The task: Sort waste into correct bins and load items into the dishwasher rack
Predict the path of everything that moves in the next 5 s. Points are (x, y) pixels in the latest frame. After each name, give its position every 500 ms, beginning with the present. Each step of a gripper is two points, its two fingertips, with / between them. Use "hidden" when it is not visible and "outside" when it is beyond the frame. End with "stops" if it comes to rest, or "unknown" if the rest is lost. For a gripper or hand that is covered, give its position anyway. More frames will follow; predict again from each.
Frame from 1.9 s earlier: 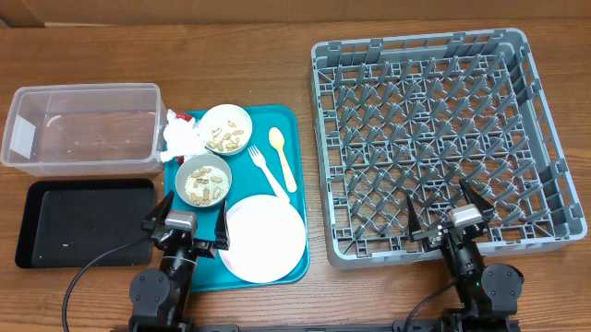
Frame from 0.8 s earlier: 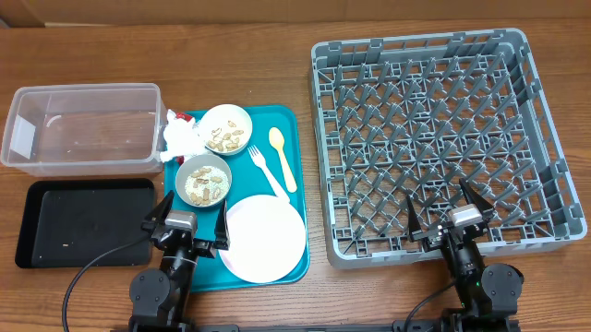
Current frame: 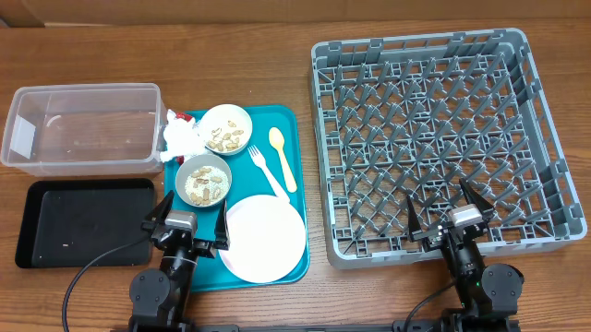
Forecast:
white cup: (262, 229) (262, 229) (262, 229) (262, 229) (262, 229) (262, 229) (262, 229) (268, 165) (301, 126) (321, 128) (325, 134)
robot's left gripper: (174, 192)/(223, 200) (180, 186)/(230, 199) (161, 176)/(218, 191) (163, 144)/(219, 151) (178, 200)/(211, 196) (215, 243)/(243, 240) (232, 241)/(232, 241) (244, 176)/(244, 176) (274, 118)/(274, 118) (305, 121)/(305, 121) (306, 126)/(306, 126)
robot's right gripper: (409, 195)/(460, 179) (407, 195)/(457, 175) (418, 179)/(465, 173) (401, 140)/(442, 146) (378, 156)/(427, 165) (381, 154)/(430, 165) (382, 154)/(431, 165) (376, 154)/(425, 157) (333, 168)/(365, 139) (326, 189)/(341, 137) (332, 165)/(349, 109)

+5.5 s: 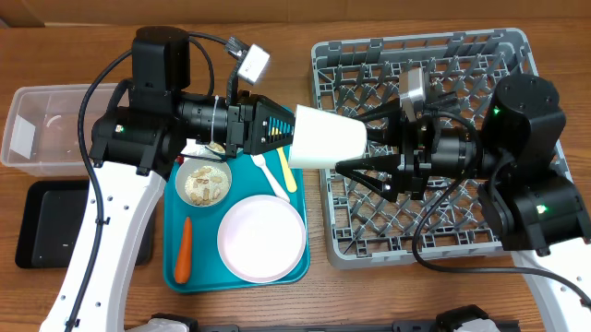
white cup: (327, 138) (325, 140) (335, 124) (413, 163) (459, 199) (454, 215) (439, 227) stops
robot's left gripper: (310, 129)/(310, 129) (310, 131)/(310, 131) (299, 115)/(307, 128) (238, 126)/(276, 128) (231, 126)/(272, 128) (231, 128)/(271, 130) (230, 131)/(271, 132) (219, 171)/(257, 172) (206, 246)/(238, 236) (216, 256)/(237, 248) (225, 258)/(225, 258)
robot's right gripper: (334, 166)/(338, 127) (334, 164)/(336, 129) (336, 146)/(347, 121) (406, 166)/(436, 165) (467, 208)/(498, 227) (448, 206)/(479, 219) (431, 206)/(480, 226) (424, 156)/(476, 172) (407, 155)/(454, 169) stops

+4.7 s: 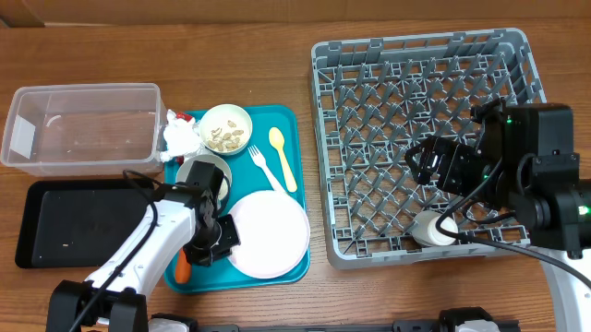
pale pink plate: (266, 234) (266, 239) (261, 176) (247, 200) (234, 234) (234, 240) (234, 240) (242, 243) (253, 242) (265, 204) (283, 155)
yellow plastic spoon: (283, 159) (283, 159) hidden (281, 151) (269, 141) (266, 138) (266, 138) (267, 140) (268, 141) hidden hidden
robot's left gripper: (226, 255)/(227, 254) (224, 256)/(224, 256) (215, 188)/(215, 188) (210, 156)/(210, 156) (195, 189)/(200, 188) (183, 272)/(215, 260) (198, 283)/(224, 267) (208, 282)/(219, 274) (218, 276)/(218, 276) (222, 198)/(222, 198) (233, 176)/(233, 176)
robot's right gripper: (407, 157)/(454, 170) (407, 157)/(453, 170) (388, 165)/(429, 166) (352, 164)/(386, 156) (323, 172)/(352, 160) (336, 175)/(371, 168) (339, 176)/(374, 170) (345, 181)/(380, 175) (348, 180)/(384, 174) (349, 172)/(388, 169) (310, 165)/(335, 153)

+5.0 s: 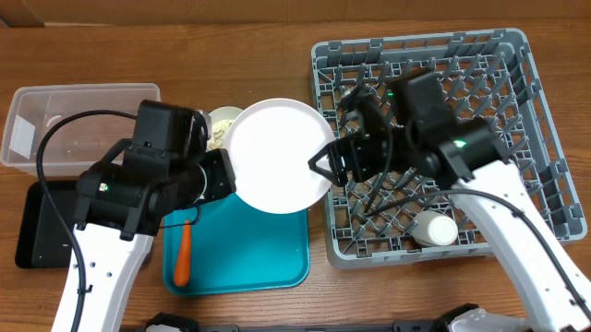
pale pink plate: (280, 156) (326, 143) (447, 105) (480, 100) (472, 111) stops
robot's left gripper: (231, 177)/(231, 177) (210, 182)/(250, 173) (200, 172)/(245, 163) (200, 171)/(247, 161) (197, 172)/(249, 162) (215, 183)/(256, 176) (204, 193)/(235, 182) (112, 186)/(166, 155) (97, 195)/(156, 161) (103, 187)/(161, 155) (110, 182)/(167, 151)
robot's right gripper: (311, 166)/(340, 152) (346, 155)/(349, 154) (497, 126)/(501, 127) (501, 111)/(505, 110) (482, 96)/(542, 98) (435, 92)/(483, 99) (401, 124)/(444, 128) (285, 162)/(318, 149) (271, 178)/(294, 168) (270, 180)/(287, 173) (277, 179)/(281, 177)

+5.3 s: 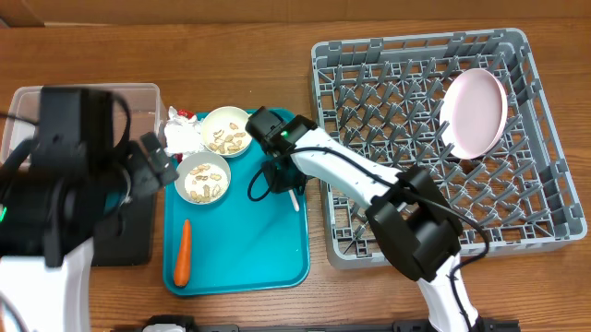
white plastic fork: (285, 179) hidden (331, 140) stops
yellow plastic spoon: hidden (270, 140) (270, 140) (270, 140) (270, 140) (270, 140) (273, 140) (286, 136) (311, 122) (327, 139) (341, 153)
robot's left gripper: (100, 196)/(159, 163) (74, 220)/(136, 183) (75, 219)/(137, 182) (75, 219)/(137, 182) (75, 219)/(137, 182) (75, 219)/(137, 182) (75, 219)/(137, 182) (75, 219)/(137, 182) (75, 219)/(137, 182) (75, 219)/(137, 182) (74, 207)/(136, 170)
robot's right gripper: (288, 182)/(291, 181) (303, 135)/(307, 134) (332, 132)/(345, 129) (291, 130)/(311, 122) (270, 150)/(288, 143) (263, 147)/(280, 140) (277, 150)/(281, 148) (283, 139)/(287, 138) (323, 121)/(327, 120) (329, 143)/(351, 138) (315, 123)/(344, 117)

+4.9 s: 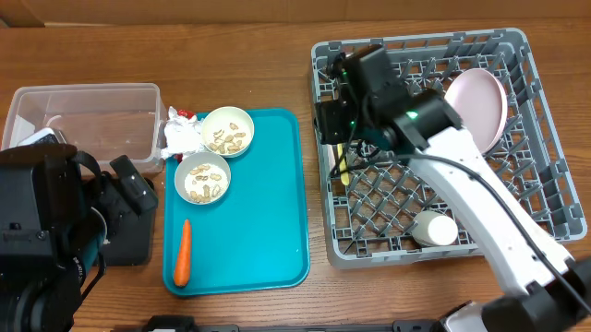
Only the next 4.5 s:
orange carrot: (184, 254) (184, 254) (184, 254) (184, 254) (184, 254) (184, 254) (185, 254) (191, 253) (193, 247) (158, 221)
robot's left gripper: (73, 209)/(135, 172) (105, 193)/(158, 168) (177, 181)/(216, 174) (187, 228)/(219, 221) (184, 258)/(218, 240) (178, 261)/(211, 242) (173, 252)/(207, 237) (182, 254)/(207, 242) (192, 257)/(199, 254) (160, 221)/(168, 217)
robot's right gripper: (315, 121)/(344, 116) (317, 122)/(346, 118) (432, 86)/(485, 103) (430, 99)/(483, 116) (430, 102)/(483, 119) (430, 102)/(483, 119) (425, 99)/(478, 116) stops

